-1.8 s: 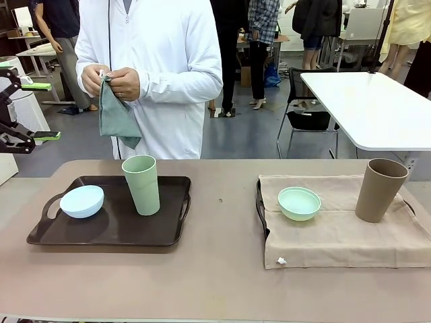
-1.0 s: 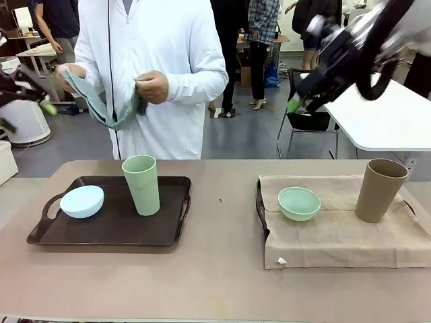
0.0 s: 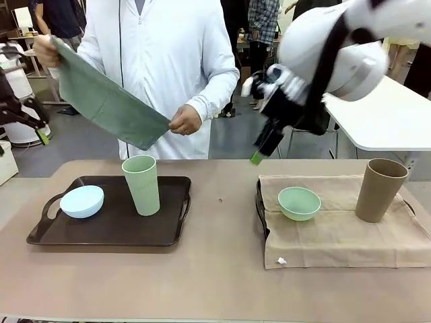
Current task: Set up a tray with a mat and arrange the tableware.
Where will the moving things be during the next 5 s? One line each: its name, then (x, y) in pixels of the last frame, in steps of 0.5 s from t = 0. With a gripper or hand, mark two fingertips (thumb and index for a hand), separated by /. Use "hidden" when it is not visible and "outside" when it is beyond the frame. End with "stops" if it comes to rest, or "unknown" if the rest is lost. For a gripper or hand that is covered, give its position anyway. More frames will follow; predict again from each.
tall green cup: (142, 184) (142, 184) (142, 184) (142, 184) (142, 184) (139, 184) (136, 184) (135, 184) (134, 185) (130, 186) (129, 186)
green cloth mat: (105, 101) (109, 108) (95, 112) (107, 117) (110, 110) (116, 109) (126, 114) (125, 113) (121, 108) (120, 99) (114, 89)
hand on the left: (54, 40)/(59, 50) (100, 45)/(108, 49) (92, 55)/(82, 59) (86, 56)/(82, 61) (93, 42)/(93, 51) (103, 41)/(104, 50) (108, 51)/(111, 59) (102, 51)/(103, 58) (76, 47)/(79, 53) (53, 34)/(60, 45) (53, 12)/(58, 25)
hand on the right: (172, 120)/(169, 126) (129, 80)/(124, 87) (94, 52)/(93, 56) (94, 51)/(92, 55) (102, 45)/(99, 48) (110, 45)/(108, 48) (116, 51)/(115, 55) (125, 52)/(122, 55) (151, 50)/(144, 54) (178, 47)/(172, 53) (190, 62)/(184, 70)
robot's left gripper: (45, 144)/(3, 154) (64, 154)/(27, 164) (62, 153)/(25, 163) (60, 167)/(25, 172) (63, 172)/(30, 176) (74, 187)/(43, 190) (76, 188)/(46, 190) (76, 189)/(45, 191) (79, 198)/(49, 199) (80, 201)/(50, 203) (81, 204)/(52, 205)
robot's right gripper: (255, 148)/(252, 163) (192, 166)/(200, 183) (195, 166)/(204, 183) (182, 162)/(181, 177) (178, 168)/(175, 182) (166, 175)/(161, 189) (159, 174)/(150, 188) (161, 177)/(154, 192) (151, 183)/(145, 198) (143, 186)/(139, 202) (142, 183)/(137, 199)

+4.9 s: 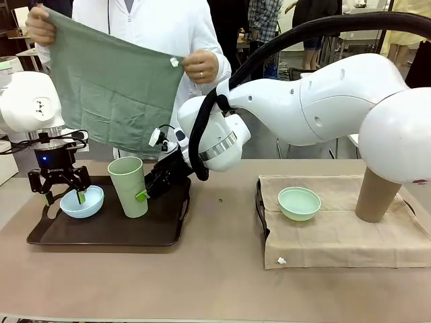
light blue bowl: (82, 201) (82, 201) (83, 202) (81, 199) (74, 180) (68, 164) (67, 159) stops
tall green cup: (129, 186) (128, 185) (127, 187) (127, 183) (130, 157) (134, 137) (138, 133) stops
green cloth mat: (113, 87) (119, 93) (125, 95) (128, 100) (121, 110) (115, 129) (112, 186) (109, 209) (112, 221) stops
hand on the left: (47, 13)/(55, 27) (75, 7)/(73, 18) (96, 41)/(95, 49) (106, 70)/(106, 76) (72, 78)/(74, 85) (43, 101)/(45, 109) (38, 186)/(28, 196) (21, 215)/(20, 225) (46, 190)/(38, 198) (90, 137)/(79, 145) (97, 141)/(92, 149)
hand on the right: (189, 56)/(182, 63) (194, 89)/(189, 100) (160, 56)/(156, 64) (138, 36)/(133, 41) (158, 62)/(154, 68) (174, 100)/(169, 109) (169, 187)/(165, 199) (172, 214)/(168, 228) (191, 207)/(187, 221) outside outside
robot's left gripper: (81, 203)/(52, 205) (75, 206)/(56, 207) (73, 206)/(62, 206) (67, 205)/(65, 205) (62, 196)/(61, 197) (48, 163)/(46, 163) stops
robot's right gripper: (143, 183)/(137, 198) (134, 191)/(130, 203) (129, 198)/(128, 203) (129, 200)/(129, 201) (134, 178)/(132, 192) (142, 141)/(139, 158) stops

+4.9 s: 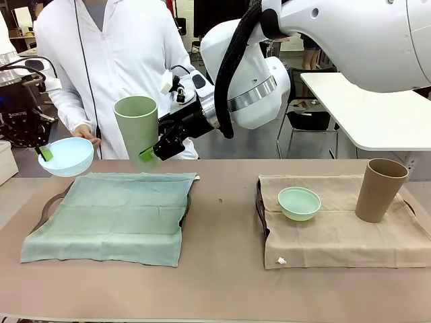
light blue bowl: (67, 157) (67, 157) (76, 162) (87, 171) (92, 183) (92, 191) (93, 197) (95, 202) stops
tall green cup: (139, 132) (139, 132) (142, 148) (145, 167) (148, 180) (150, 185) stops
hand on the left: (98, 140)/(93, 148) (90, 145)/(87, 155) (113, 151)/(111, 159) (124, 155)/(122, 163) (120, 156)/(117, 165) (116, 157)/(113, 166) (112, 158)/(110, 166) (108, 159)/(106, 167) (107, 159)/(105, 167) stops
hand on the right: outside (216, 151)/(219, 157) (227, 156)/(230, 163) (233, 159)/(236, 166) outside outside outside outside outside outside (201, 156)/(204, 164)
robot's left gripper: (48, 159)/(46, 160) (48, 159)/(46, 160) (48, 160)/(47, 160) (75, 179)/(74, 179) (76, 184)/(75, 185) (78, 196)/(77, 196) (88, 202)/(69, 204) (90, 201)/(66, 203) (80, 198)/(55, 201) (63, 183)/(38, 185) (41, 164)/(18, 162)
robot's right gripper: (145, 140)/(141, 157) (145, 140)/(141, 157) (145, 141)/(141, 158) (151, 179)/(150, 194) (152, 183)/(151, 198) (155, 192)/(155, 207) (154, 191)/(155, 207) (155, 189)/(157, 208) (177, 178)/(177, 195) (202, 175)/(192, 184) (253, 180)/(227, 182)

